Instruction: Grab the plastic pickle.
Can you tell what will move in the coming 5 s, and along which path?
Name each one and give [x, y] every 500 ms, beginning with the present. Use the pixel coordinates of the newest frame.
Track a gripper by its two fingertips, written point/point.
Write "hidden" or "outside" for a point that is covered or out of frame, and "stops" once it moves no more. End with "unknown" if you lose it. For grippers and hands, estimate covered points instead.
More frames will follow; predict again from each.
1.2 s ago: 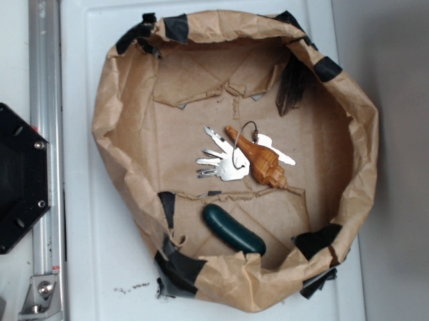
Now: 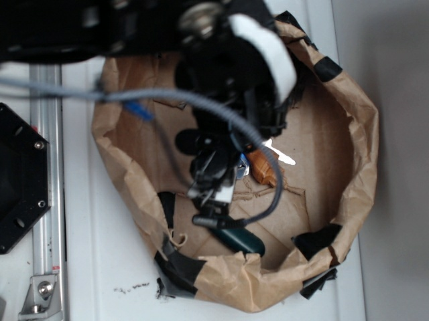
dark green plastic pickle: [233, 231] [233, 231] [240, 229] [248, 227] [252, 211] [255, 172] [257, 134] [253, 112] [249, 106] stops
orange-brown seashell: [261, 162] [261, 162] [271, 161] [281, 160] [282, 158] [283, 154] stops
bunch of silver keys: [236, 154] [236, 154] [233, 152] [229, 151] stops
robot's right gripper: [238, 90]/[234, 159] [253, 124]/[237, 179] [242, 160]/[223, 215] [259, 191]/[236, 244] [263, 177]/[248, 218] [261, 149]/[252, 181] [237, 116]/[233, 147] [219, 163]/[218, 182] [220, 128]/[230, 161] [193, 75]/[237, 121] [210, 78]/[250, 127]

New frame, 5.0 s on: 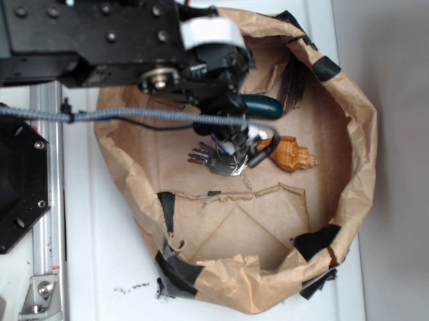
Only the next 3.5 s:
dark green plastic pickle: [249, 106] [249, 106] [249, 106] hidden hidden hidden [192, 138] [190, 149]
orange-brown seashell: [284, 152] [284, 152] [288, 157] [297, 167] [291, 167] [279, 164] [274, 156] [272, 154]
bunch of silver keys: [228, 150] [228, 150] [234, 149] [247, 147] [239, 149] [222, 153] [212, 153] [212, 153]
robot's right gripper: [210, 78]/[250, 127] [232, 85]/[252, 141] [252, 82]/[266, 136] [266, 86]/[273, 129] [265, 92]/[270, 127] [244, 94]/[250, 131] [213, 116]/[224, 162] [223, 121]/[236, 165]

